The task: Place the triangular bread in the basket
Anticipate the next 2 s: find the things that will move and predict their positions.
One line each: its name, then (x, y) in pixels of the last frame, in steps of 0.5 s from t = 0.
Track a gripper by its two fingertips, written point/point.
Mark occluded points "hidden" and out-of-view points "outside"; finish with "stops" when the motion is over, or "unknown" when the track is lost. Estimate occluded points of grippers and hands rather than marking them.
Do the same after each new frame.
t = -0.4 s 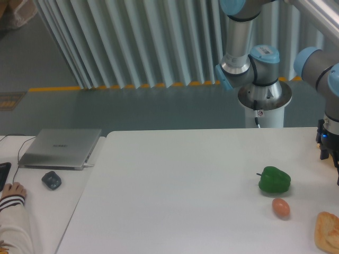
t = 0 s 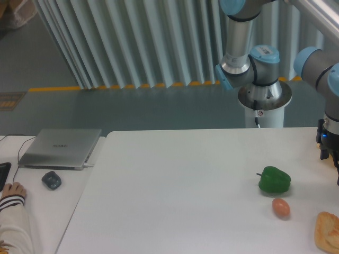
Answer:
gripper: outside/(326, 160) outside/(319, 168) outside/(313, 198) outside/(329, 219) outside/(326, 228)

